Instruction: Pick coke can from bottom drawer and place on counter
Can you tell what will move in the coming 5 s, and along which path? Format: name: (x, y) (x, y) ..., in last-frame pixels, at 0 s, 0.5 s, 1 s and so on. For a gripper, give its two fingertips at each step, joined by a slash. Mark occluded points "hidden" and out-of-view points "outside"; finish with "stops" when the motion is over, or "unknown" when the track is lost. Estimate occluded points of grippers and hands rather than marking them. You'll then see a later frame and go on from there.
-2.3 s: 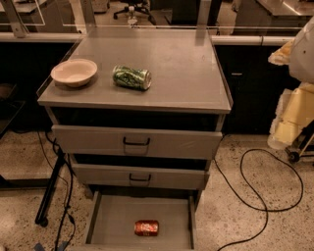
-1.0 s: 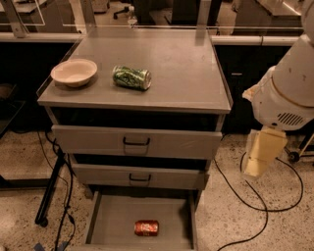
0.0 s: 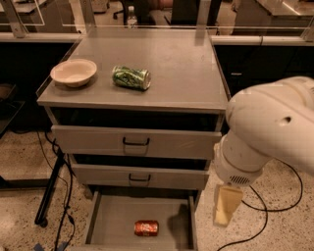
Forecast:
robot gripper with yellow fingers: (219, 225)/(214, 147) (215, 228)/(211, 151) (205, 235)/(202, 162) (194, 244)/(192, 173) (187, 249)/(187, 183) (182, 249)/(184, 187) (178, 248)/(181, 186) (176, 244)/(180, 184) (171, 245)/(175, 188) (169, 246)/(173, 192) (167, 246)/(171, 195)

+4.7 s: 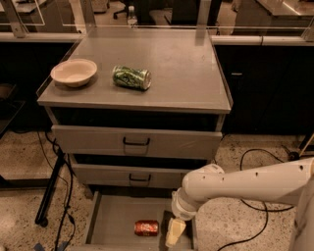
robot gripper with yellow fingers: (169, 246)/(173, 193) (166, 247)/(170, 196) (163, 247)/(168, 199) (162, 246)/(168, 198) (159, 242)/(165, 196) (158, 243)/(164, 197) (155, 239)/(162, 197) (154, 240)/(162, 198) (151, 242)/(159, 201) (150, 243)/(158, 202) (147, 244)/(156, 203)

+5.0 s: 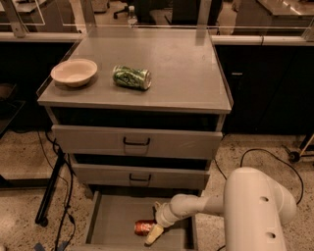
red coke can: (147, 228) (147, 228) (147, 228) (147, 228) (147, 228) (147, 227) (147, 227) (149, 226) (153, 223) (154, 225) (161, 223)
robot gripper with yellow fingers: (147, 244)/(156, 203) (146, 241)/(154, 203) (145, 242)/(154, 204) (146, 243)/(154, 207) (146, 241)/(153, 211) (146, 235)/(150, 217) (146, 234)/(150, 218) (147, 233)/(152, 216) (151, 231)/(158, 214) (153, 233)/(159, 215) (160, 231)/(167, 213)

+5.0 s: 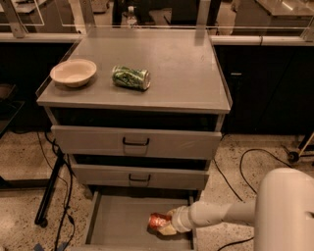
red coke can: (161, 223) (166, 220) (168, 216) (169, 211) (169, 207) (172, 199) (174, 190) (177, 179) (180, 168) (182, 158) (185, 146)
robot gripper with yellow fingers: (160, 231)/(167, 213) (164, 230)/(172, 211) (166, 226)/(174, 207) (167, 221)/(175, 202) (168, 217)/(176, 198) (171, 209)/(179, 190) (173, 202)/(182, 182) (175, 191)/(184, 170) (177, 180)/(187, 158) (179, 171)/(190, 148) (181, 158)/(193, 135)

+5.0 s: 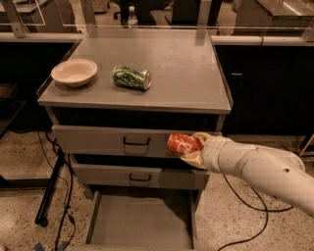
red coke can: (185, 146) (193, 125) (198, 110) (202, 98) (206, 86) (200, 75) (192, 70) (187, 73) (187, 76) (188, 79) (189, 80)
robot gripper with yellow fingers: (181, 158)/(193, 135) (189, 139)/(202, 115) (194, 125)/(209, 101) (197, 113)/(214, 88) (201, 102)/(218, 76) (196, 90)/(212, 63) (189, 84)/(203, 58) (185, 85)/(198, 59) (185, 88)/(196, 61) (186, 90)/(196, 62) (188, 91)/(196, 63)

